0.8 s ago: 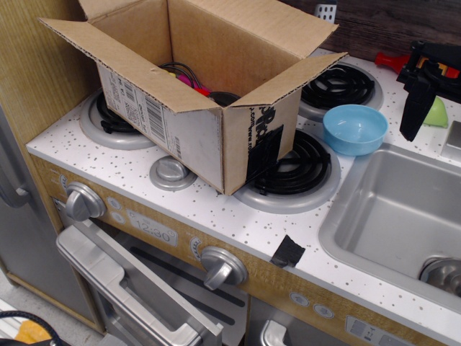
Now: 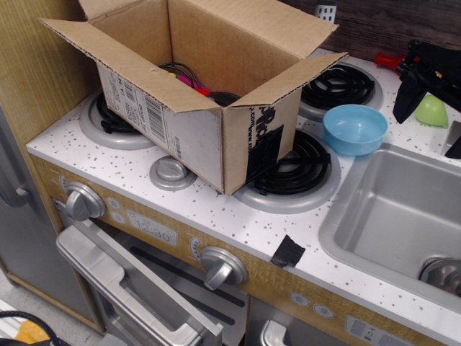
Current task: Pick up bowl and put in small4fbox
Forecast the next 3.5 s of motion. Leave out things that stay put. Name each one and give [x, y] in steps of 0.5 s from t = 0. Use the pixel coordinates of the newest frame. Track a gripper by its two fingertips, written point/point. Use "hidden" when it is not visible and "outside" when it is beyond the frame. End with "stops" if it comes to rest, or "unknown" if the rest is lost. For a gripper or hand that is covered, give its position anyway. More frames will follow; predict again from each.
light blue bowl: [355, 130] [355, 130] [355, 130] [356, 131] [367, 150] [418, 113] [395, 38] hidden
black robot gripper: [400, 121]/[449, 155] [373, 121]/[407, 156] [355, 126]/[378, 162] [353, 142]/[371, 171] [376, 167]/[385, 185] [435, 130]/[447, 150] [419, 46]/[427, 72] outside

